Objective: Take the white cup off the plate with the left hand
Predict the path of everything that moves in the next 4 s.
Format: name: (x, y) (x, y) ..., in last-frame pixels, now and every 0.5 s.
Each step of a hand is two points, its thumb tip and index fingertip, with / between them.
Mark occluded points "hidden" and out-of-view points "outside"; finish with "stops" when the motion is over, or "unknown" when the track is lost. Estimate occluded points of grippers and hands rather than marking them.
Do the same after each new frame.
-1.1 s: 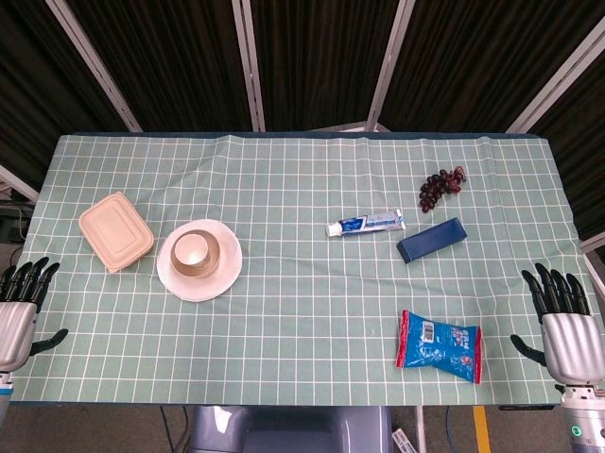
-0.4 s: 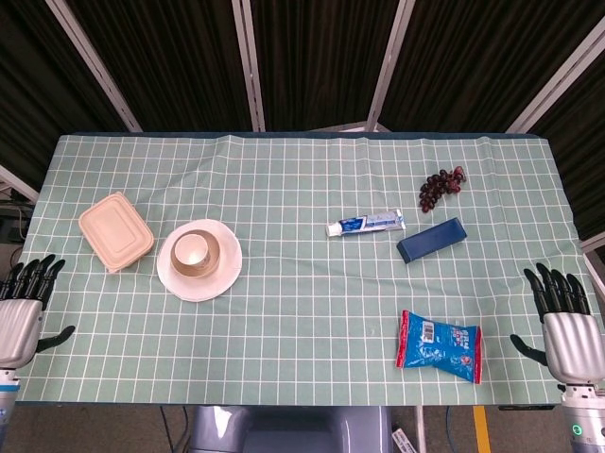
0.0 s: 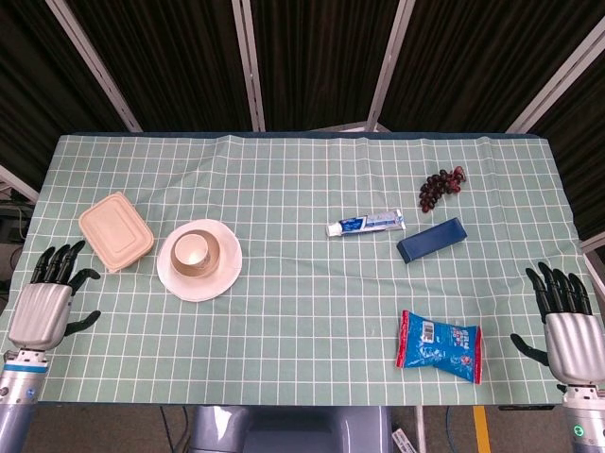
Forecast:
white cup: (192, 250) (192, 250) (192, 250) (192, 250) (200, 253) (220, 270) (246, 300) (239, 316) (230, 317)
left robot hand: (99, 312)/(99, 277) (152, 277)/(154, 261) (177, 270)/(181, 255) (185, 269)/(188, 259) (188, 264)/(192, 260) (205, 277)/(210, 277) (231, 304)/(237, 306) (222, 322)/(230, 316) (206, 330)/(224, 298)
right robot hand: (512, 335)/(527, 269) (513, 334)/(529, 268) (515, 334)/(533, 266) (513, 335)/(531, 267) (513, 334)/(531, 267) (516, 334)/(535, 267) (523, 330)/(547, 263) (522, 331)/(546, 263) (518, 332)/(541, 265)

